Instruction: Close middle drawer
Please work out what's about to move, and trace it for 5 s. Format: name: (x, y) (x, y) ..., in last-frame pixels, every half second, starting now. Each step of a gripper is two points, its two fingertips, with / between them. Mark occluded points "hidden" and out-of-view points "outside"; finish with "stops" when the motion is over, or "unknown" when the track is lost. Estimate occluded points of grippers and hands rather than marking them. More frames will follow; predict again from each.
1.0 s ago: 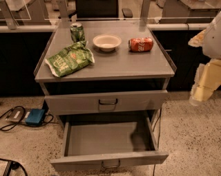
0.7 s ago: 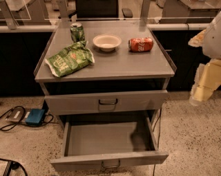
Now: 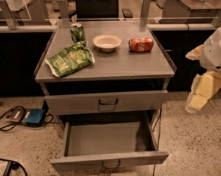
robot gripper: (186, 56)/(189, 111) (182, 74)/(187, 127) (180, 88)/(186, 139) (176, 108)/(179, 135) (175, 120)/(176, 124) (171, 126)/(173, 130) (160, 146)/(161, 151) (149, 162)/(150, 166) (141, 165)/(142, 168) (136, 164)/(138, 168) (135, 166)/(136, 169)

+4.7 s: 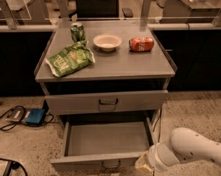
grey drawer with black handle: (109, 143) (109, 143) (109, 143) (109, 143) (109, 143) (109, 141) (108, 134) (108, 131) (108, 129) (107, 126) (107, 124)
robot gripper: (135, 164)/(136, 168) (135, 166)/(136, 170) (135, 168)/(136, 171) (135, 169)/(136, 173) (135, 169)/(136, 173) (135, 164)/(134, 174) (141, 149)/(131, 175) (140, 145)/(133, 160) (138, 140)/(136, 146) (135, 135)/(137, 138) (133, 131)/(135, 134)

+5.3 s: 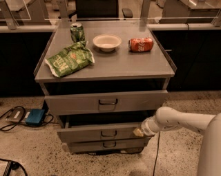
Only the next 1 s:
robot gripper: (133, 131)/(135, 134) (135, 129)/(133, 137) (139, 123)/(128, 143)

